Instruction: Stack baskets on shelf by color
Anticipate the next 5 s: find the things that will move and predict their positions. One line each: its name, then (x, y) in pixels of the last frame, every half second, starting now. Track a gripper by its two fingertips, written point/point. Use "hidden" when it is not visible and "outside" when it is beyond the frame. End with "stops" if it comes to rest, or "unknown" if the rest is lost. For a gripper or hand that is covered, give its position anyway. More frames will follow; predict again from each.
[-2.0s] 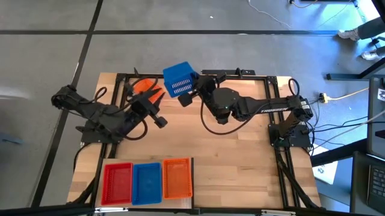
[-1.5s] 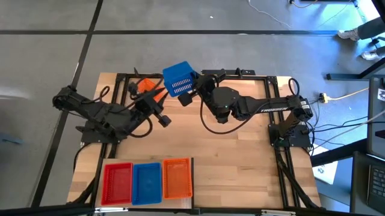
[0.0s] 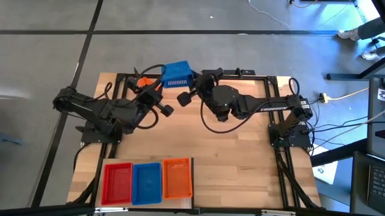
blue plastic basket: (177, 74) (172, 74) (166, 76) (156, 85) (146, 94) (143, 115) (139, 145) (140, 161) (142, 173) (143, 181) (143, 181)
robot's left gripper: (164, 78)/(165, 78) (157, 74)/(157, 74) (151, 75)/(151, 75) (137, 90)/(137, 90) (128, 91)/(128, 91) (132, 108)/(132, 108) (127, 137)/(127, 137) (124, 157)/(124, 157) (129, 169)/(129, 169) stops
robot's right gripper: (185, 72)/(187, 71) (182, 84)/(186, 80) (189, 89)/(194, 85) (207, 94)/(212, 90) (209, 92)/(214, 88) (209, 91)/(215, 87) (209, 90)/(215, 87) (209, 90)/(215, 87) (209, 90)/(214, 87) (191, 120)/(194, 114) (199, 158)/(196, 152)

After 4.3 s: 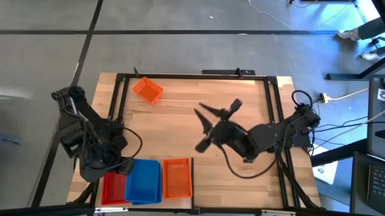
robot's left gripper: (131, 171)/(131, 171) (131, 171)/(131, 171) (131, 172)/(131, 172) (131, 171)/(133, 172) (137, 160)/(139, 161) (138, 159)/(140, 160) (137, 160)/(140, 161) (138, 161)/(141, 162) (143, 159)/(145, 160) (143, 161)/(145, 163) (145, 161)/(148, 163)
robot's right gripper: (195, 107)/(199, 101) (194, 144)/(193, 137) (198, 153)/(195, 147) (197, 151)/(194, 145) (196, 149)/(194, 143) (197, 149)/(194, 143) (197, 149)/(195, 143) (197, 149)/(195, 143) (197, 149)/(195, 143) (200, 153)/(196, 147) (200, 153)/(197, 148)

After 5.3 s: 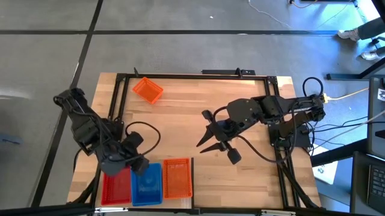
robot's left gripper: (147, 165)/(149, 166) (146, 166)/(148, 167) (144, 164)/(146, 166) (145, 163)/(147, 165) (144, 125)/(147, 127) (145, 96)/(148, 97) (150, 89)/(152, 90) (158, 91)/(160, 91) (155, 87)/(158, 88) (156, 81)/(158, 81) (148, 84)/(150, 84)
robot's right gripper: (200, 153)/(197, 147) (200, 152)/(197, 147) (201, 152)/(198, 147) (201, 152)/(198, 147) (193, 126)/(192, 120) (197, 98)/(198, 93) (195, 85)/(196, 82) (195, 85)/(196, 82) (198, 79)/(199, 76) (197, 72)/(197, 69) (198, 74)/(198, 70)

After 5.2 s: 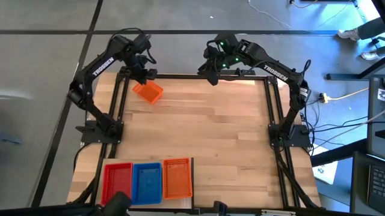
orange plastic basket: (147, 90) (147, 90) (147, 90) (148, 90) (148, 90) (148, 91) (147, 91) (148, 94) (155, 112) (163, 136) (173, 166)
robot's left gripper: (144, 84)/(146, 84) (144, 93)/(147, 94) (152, 99)/(154, 99) (153, 99)/(155, 100) (153, 97)/(156, 98) (155, 100)/(157, 101) (156, 101)/(156, 101) (152, 105)/(152, 105) (153, 111)/(153, 111) (151, 151)/(151, 151) (160, 182)/(160, 182)
robot's right gripper: (198, 74)/(198, 70) (197, 73)/(198, 70) (197, 73)/(198, 69) (197, 73)/(198, 69) (197, 73)/(198, 69) (197, 73)/(198, 69) (197, 73)/(198, 69) (201, 75)/(201, 72) (211, 88)/(210, 84) (221, 99)/(218, 95) (219, 106)/(216, 102)

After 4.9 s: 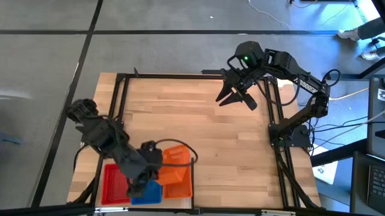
orange plastic basket: (173, 165) (173, 170) (175, 175) (176, 178) stops
robot's left gripper: (158, 178)/(158, 178) (161, 184)/(161, 184) (161, 183)/(160, 184) (161, 182)/(161, 185) (170, 182)/(170, 185) (162, 153)/(162, 156) (152, 146)/(151, 149) (150, 147)/(149, 149) (150, 147)/(149, 150) (148, 146)/(147, 149) (136, 137)/(135, 139)
robot's right gripper: (219, 105)/(216, 101) (219, 106)/(216, 102) (219, 106)/(216, 102) (219, 106)/(216, 102) (225, 128)/(220, 124) (210, 169)/(206, 164) (184, 196)/(180, 191) (185, 210)/(181, 205) (184, 206)/(180, 201) (186, 200)/(183, 195) (216, 133)/(216, 132)

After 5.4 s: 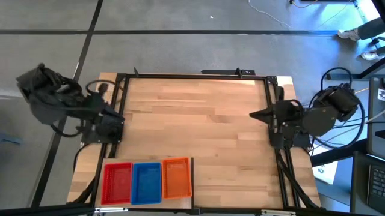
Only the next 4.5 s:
robot's left gripper: (126, 120)/(126, 121) (121, 124)/(121, 124) (115, 135)/(115, 135) (111, 131)/(111, 131) (112, 136)/(112, 136) (118, 144)/(118, 144) (127, 155)/(127, 155) (141, 143)/(140, 143) (143, 133)/(143, 133) (143, 133)/(143, 133)
robot's right gripper: (248, 116)/(248, 116) (259, 128)/(259, 128) (261, 133)/(261, 133) (266, 132)/(266, 132) (272, 128)/(272, 128) (263, 138)/(263, 138) (254, 145)/(254, 145) (249, 142)/(249, 142) (246, 131)/(246, 131) (246, 131)/(246, 131)

